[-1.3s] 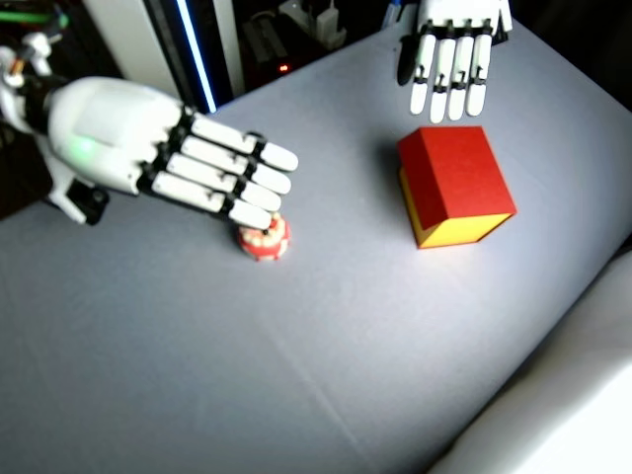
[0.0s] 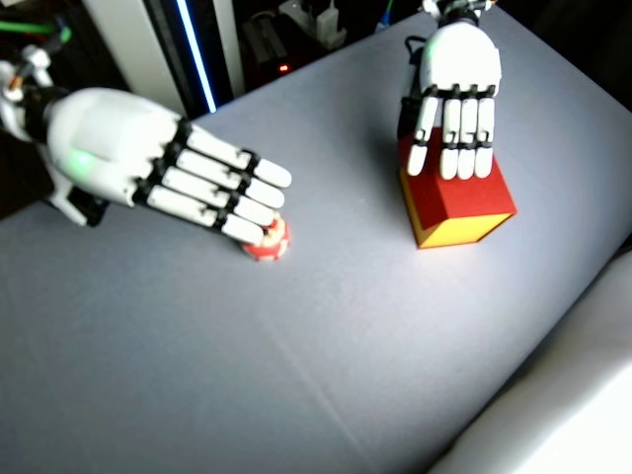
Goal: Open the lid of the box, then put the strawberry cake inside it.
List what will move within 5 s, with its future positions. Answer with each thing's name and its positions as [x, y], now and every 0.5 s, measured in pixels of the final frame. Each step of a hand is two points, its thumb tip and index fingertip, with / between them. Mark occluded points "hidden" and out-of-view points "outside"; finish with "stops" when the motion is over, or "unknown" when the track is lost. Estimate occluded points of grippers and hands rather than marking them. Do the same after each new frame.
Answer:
red and yellow lidded box: [455, 187] [456, 188] [459, 189] [468, 187] [487, 184] [509, 181] [471, 198] stops
left hand: [217, 202]/[260, 237] [217, 203]/[259, 239] [217, 204]/[258, 240] [217, 205]/[257, 242] [217, 206]/[257, 244] [217, 206]/[257, 246] [214, 209]/[251, 249] [232, 222]/[259, 259] [248, 236]/[265, 263] [263, 232]/[284, 246] [316, 219]/[342, 224]
right hand: [403, 136]/[414, 172] [407, 146]/[430, 177] [423, 130]/[471, 157] [458, 103]/[539, 125] [502, 93]/[601, 102] [549, 103]/[630, 84] [505, 103]/[587, 102] [459, 91]/[502, 107] [438, 85]/[460, 109] [434, 82]/[457, 107] [427, 76]/[445, 104]

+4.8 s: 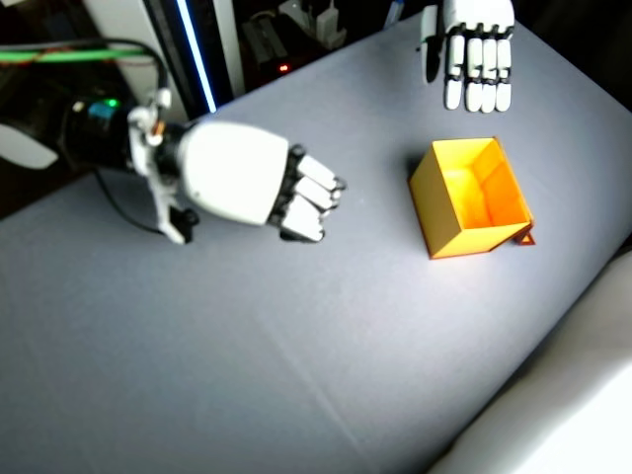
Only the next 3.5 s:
strawberry cake: hidden hidden hidden hidden [472, 191] [473, 206] stops
left hand: [288, 219]/[314, 229] [357, 219]/[385, 215] [387, 216]/[427, 217] [442, 186]/[472, 193] [467, 209]/[502, 209] [481, 205]/[533, 211] [495, 175]/[562, 184] [475, 181]/[522, 148]
right hand: [430, 80]/[451, 107] [423, 71]/[436, 100] [418, 72]/[432, 102] [419, 71]/[433, 99] [418, 82]/[428, 107] [416, 84]/[425, 110] [418, 80]/[432, 106] [415, 73]/[436, 100]

